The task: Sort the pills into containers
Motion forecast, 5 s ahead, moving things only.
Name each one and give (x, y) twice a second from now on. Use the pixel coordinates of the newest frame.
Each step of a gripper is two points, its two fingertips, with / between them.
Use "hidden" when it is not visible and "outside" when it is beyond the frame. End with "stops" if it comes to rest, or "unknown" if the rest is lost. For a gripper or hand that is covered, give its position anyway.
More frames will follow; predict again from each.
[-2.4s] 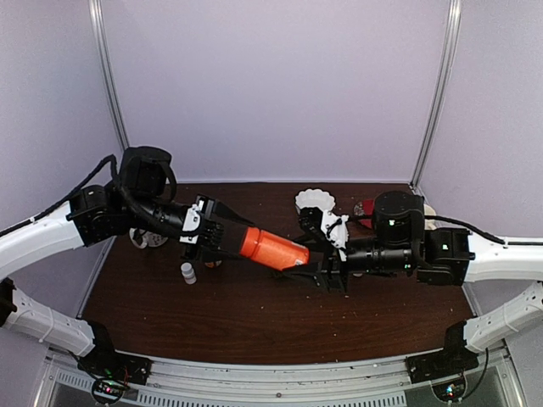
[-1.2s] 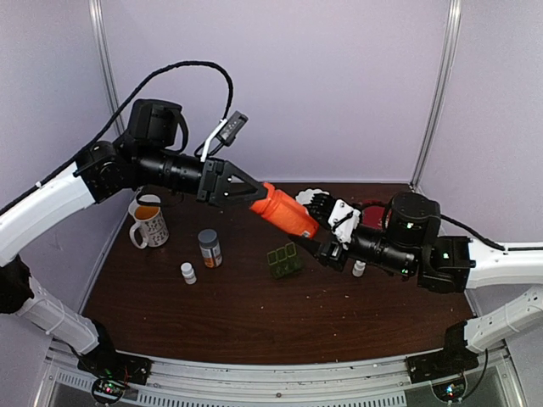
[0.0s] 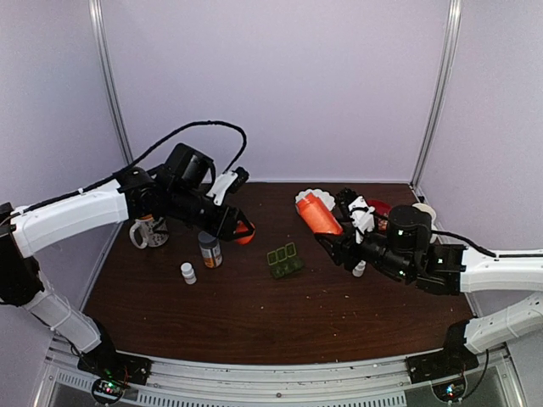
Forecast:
orange pill bottle: (320, 217) (326, 230) (330, 229) (329, 229) (327, 231) (317, 252) (318, 268) (313, 270) (312, 272) (311, 272) (308, 269)
orange bottle cap: (243, 232) (249, 268) (253, 285) stops
robot's left gripper: (238, 225)/(251, 231) (246, 262)/(259, 270) (250, 276)/(263, 284) (245, 276)/(258, 284) (240, 268)/(266, 283) (251, 254)/(269, 260) (266, 246)/(279, 251) (270, 246)/(280, 250) (273, 250)/(281, 253) (275, 252)/(278, 253) (276, 254)/(278, 254)
robot's right gripper: (316, 236)/(332, 222) (322, 247)/(337, 236) (328, 240)/(344, 234) (325, 243)/(340, 236) (324, 245)/(338, 237) (314, 265)/(328, 255) (316, 280)/(329, 272) (311, 283)/(325, 275) (312, 284)/(325, 277) (310, 282)/(323, 276) (308, 279)/(322, 273)

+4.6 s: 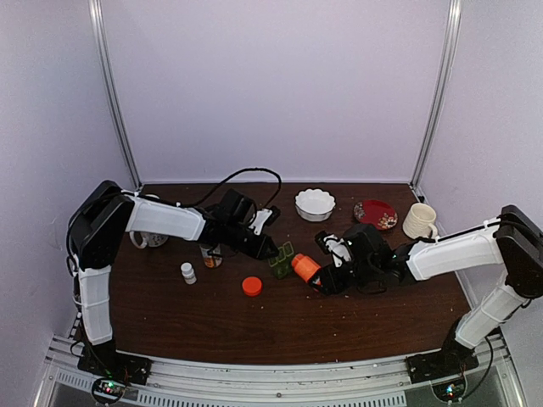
robot's left gripper: (276, 253)/(277, 254) (278, 254)/(279, 255) (280, 255)/(281, 256) (282, 255)/(284, 256) (284, 255)/(285, 256) (283, 258)/(286, 260) (281, 260)/(289, 264) (280, 264)/(285, 266) stops

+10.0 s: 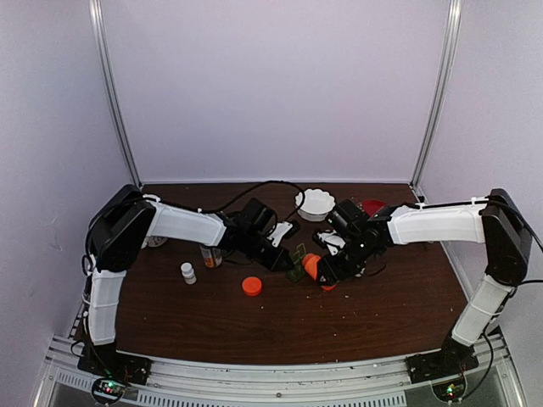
orange pill bottle: (318, 270) (319, 271) (320, 270) (321, 258) (320, 249) (317, 249) (312, 253) (297, 237) (298, 257) (294, 253) (292, 248)
robot's left gripper: (291, 268)/(292, 268) (291, 267)/(292, 268) (292, 267)/(293, 268) (281, 265)/(295, 273) (271, 233)/(289, 244) (241, 209)/(262, 221) (232, 210)/(249, 226) (243, 214)/(256, 231) (265, 228)/(280, 234) (278, 241)/(286, 241) (282, 240)/(288, 239)
robot's right gripper: (319, 282)/(334, 276) (320, 272)/(334, 267) (321, 284)/(335, 278) (327, 276)/(339, 267) (326, 260)/(335, 242) (312, 250)/(318, 223) (312, 258)/(319, 231) (304, 251)/(308, 224) (305, 274)/(311, 252) (298, 271)/(306, 250) (298, 269)/(306, 249)

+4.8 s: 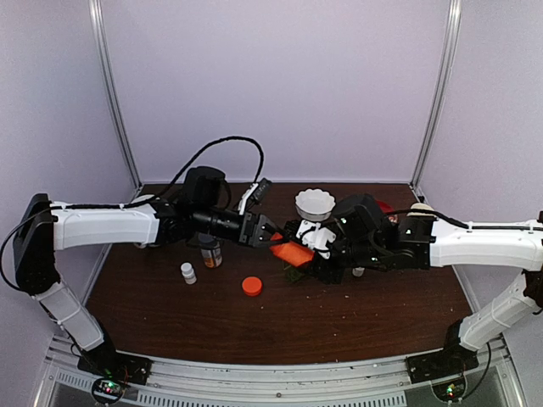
orange pill bottle: (294, 250) (288, 244) (288, 241) (290, 240) (290, 238) (290, 238) (293, 240) (307, 246) (320, 251) (329, 256) (326, 265)
robot's left gripper: (281, 240)/(288, 240) (281, 244)/(291, 243) (284, 244)/(288, 244) (284, 241)/(287, 239) (282, 240)/(286, 238) (282, 241)/(286, 238) (282, 242)/(285, 238) (281, 240)/(286, 235) (254, 220)/(271, 223) (249, 217)/(263, 223) (280, 247)/(293, 257)
robot's right gripper: (298, 269)/(306, 249) (294, 264)/(304, 244) (293, 262)/(303, 242) (300, 249)/(326, 218) (301, 264)/(321, 228) (295, 261)/(309, 233) (292, 259)/(303, 234) (292, 255)/(302, 234) (318, 264)/(330, 246) (328, 267)/(342, 255) (325, 275)/(338, 265)

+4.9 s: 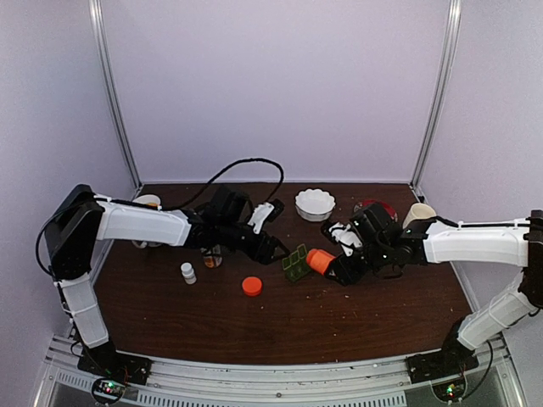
robot's left gripper: (275, 245)/(288, 255) (284, 257)/(296, 265) (287, 255)/(296, 260) (289, 258)/(291, 258) (292, 258)/(293, 258) (293, 258)/(294, 259) (294, 260)/(295, 260) stops

